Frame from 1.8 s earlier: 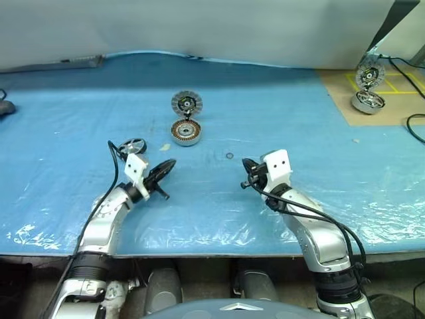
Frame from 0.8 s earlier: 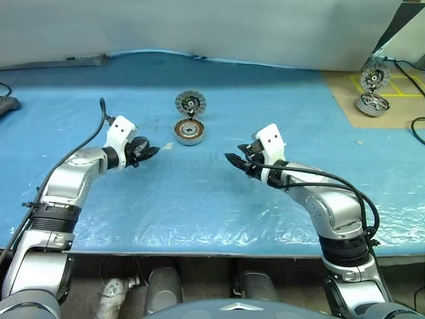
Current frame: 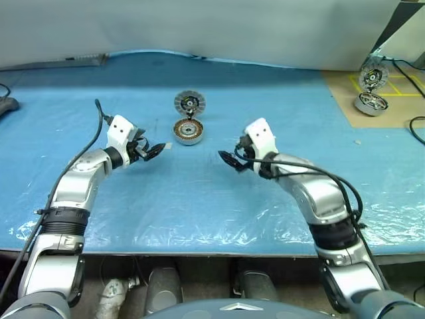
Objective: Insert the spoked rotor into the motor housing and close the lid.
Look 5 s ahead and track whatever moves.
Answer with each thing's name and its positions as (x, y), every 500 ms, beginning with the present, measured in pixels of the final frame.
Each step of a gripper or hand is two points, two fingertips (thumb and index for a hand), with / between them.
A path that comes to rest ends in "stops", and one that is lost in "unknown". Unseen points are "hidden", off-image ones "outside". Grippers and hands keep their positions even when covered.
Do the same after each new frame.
small dark ring washer: hidden (228, 156) (228, 156) (231, 156) (235, 156) stops
left gripper: (166, 144)/(145, 130) (168, 157)/(148, 142) (173, 164)/(152, 149) (177, 150)/(157, 135) (181, 137)/(168, 119) (187, 140)/(180, 119) (189, 143)/(185, 121) (183, 144)/(185, 122) (188, 145)/(190, 123) (191, 148)/(194, 125) (193, 150)/(197, 128)
right gripper: (218, 151)/(238, 140) (190, 143)/(196, 126) (179, 145)/(180, 126) (188, 131)/(200, 112) (213, 142)/(236, 126) (231, 164)/(257, 153) (237, 170)/(265, 162) (237, 172)/(262, 165) (235, 173)/(261, 165) (236, 176)/(262, 168) (238, 180)/(263, 171)

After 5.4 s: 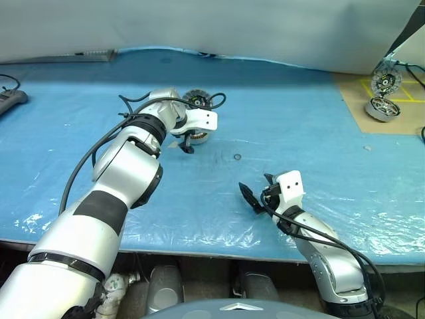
motor housing with attached lid: (197, 118) (196, 119) (194, 120) (186, 124) (179, 131) (193, 144) (199, 154) (204, 164) (202, 166) (195, 157) (187, 138)
left gripper: (194, 152)/(199, 130) (193, 149)/(196, 132) (192, 148)/(195, 134) (184, 151)/(187, 138) (177, 159)/(180, 145) (191, 173)/(194, 159) (194, 186)/(198, 166) (196, 200)/(202, 173) (198, 196)/(196, 169) (192, 191)/(182, 165) (185, 190)/(173, 166)
right gripper: (239, 183)/(264, 174) (240, 180)/(265, 173) (241, 177)/(266, 171) (240, 172)/(265, 168) (237, 170)/(263, 166) (237, 170)/(262, 166) (239, 170)/(264, 167) (241, 171)/(267, 168) (245, 173)/(271, 170) stops
human hand: outside outside outside outside outside outside outside outside (314, 170)/(310, 158) (205, 141)/(201, 127) (208, 116)/(207, 108)

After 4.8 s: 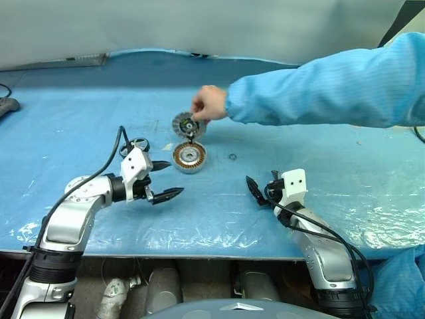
motor housing with attached lid: (189, 143) (184, 130) (184, 130) (183, 130) (183, 129) (182, 129) (182, 129) (185, 131) (193, 139) (198, 154) (201, 156)
left gripper: (184, 189)/(171, 163) (186, 193)/(175, 169) (184, 188)/(170, 168) (182, 183)/(165, 167) (181, 179)/(161, 163) (177, 176)/(155, 162) (173, 175)/(150, 162) (170, 179)/(149, 165) (174, 182)/(152, 168) (181, 185)/(161, 170) (184, 184)/(165, 167)
right gripper: (246, 175)/(272, 171) (246, 175)/(272, 171) (223, 168)/(241, 157) (199, 160)/(210, 143) (184, 156)/(189, 137) (177, 159)/(181, 139) (175, 160)/(177, 141) (180, 157)/(181, 143) (189, 164)/(189, 151) (185, 181)/(190, 166) (194, 175)/(203, 156)
human hand: (193, 119)/(192, 111) (230, 112)/(228, 104) outside outside outside outside outside outside outside outside outside

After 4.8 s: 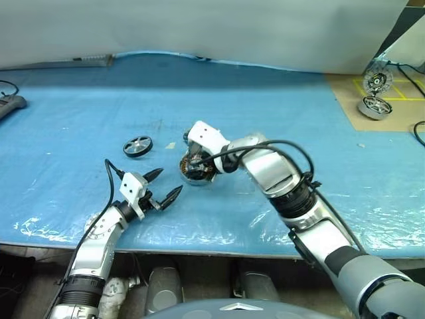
small dark ring washer: hidden hidden (232, 156) (230, 156) hidden (219, 152) (197, 164) (193, 167) stops
left gripper: (183, 185)/(163, 169) (186, 182)/(167, 165) (191, 183)/(172, 166) (191, 188)/(173, 171) (197, 181)/(178, 163) (192, 189)/(173, 173) (194, 186)/(174, 169) (195, 181)/(175, 163) (188, 184)/(169, 168) stops
right gripper: (186, 175)/(189, 157) (207, 174)/(224, 155) (228, 161)/(242, 159) (222, 156)/(231, 155) (231, 163)/(234, 161) (218, 154)/(225, 148) (196, 165)/(200, 162) (191, 167)/(194, 165) stops

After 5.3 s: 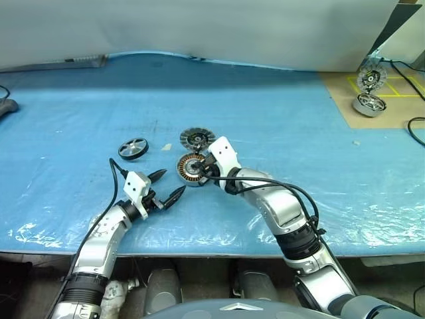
left gripper: (186, 185)/(167, 170) (188, 184)/(168, 167) (189, 185)/(170, 169) (187, 188)/(168, 172) (179, 183)/(159, 166) (142, 159)/(120, 141) (119, 138)/(104, 119) (132, 134)/(123, 114) (138, 139)/(131, 120) (139, 143)/(135, 125) (143, 147)/(141, 132)
right gripper: (192, 166)/(195, 163) (191, 168)/(194, 165) (190, 166)/(192, 163) (189, 163)/(192, 160) (192, 164)/(195, 160) (200, 156)/(203, 152) (197, 157)/(200, 154) (202, 161)/(205, 159) (212, 170)/(214, 167) stops

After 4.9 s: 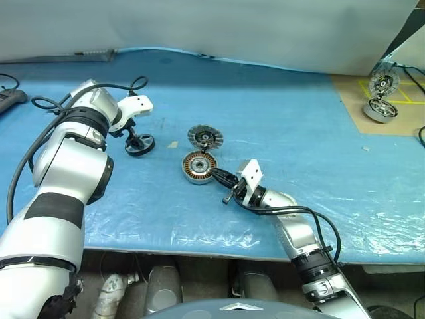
spoked rotor: (140, 146) (142, 145) (143, 146) (147, 144) (141, 136) (159, 144) (188, 156) (200, 161) (200, 164) stops
left gripper: (143, 148)/(141, 132) (146, 146)/(144, 136) (147, 149)/(146, 141) (150, 146)/(149, 140) (144, 139)/(143, 133) (159, 147)/(161, 140) (186, 159)/(191, 148) (197, 164)/(203, 153) (193, 165)/(201, 151) (200, 159)/(202, 152) (171, 45)/(168, 42)
right gripper: (209, 171)/(211, 168) (211, 169)/(213, 167) (214, 167)/(216, 165) (218, 169)/(220, 167) (223, 163)/(225, 161) (228, 181)/(230, 179) (221, 182)/(223, 180) (219, 181)/(221, 179) (219, 181)/(221, 179) (219, 180)/(221, 178) (227, 178)/(229, 176)

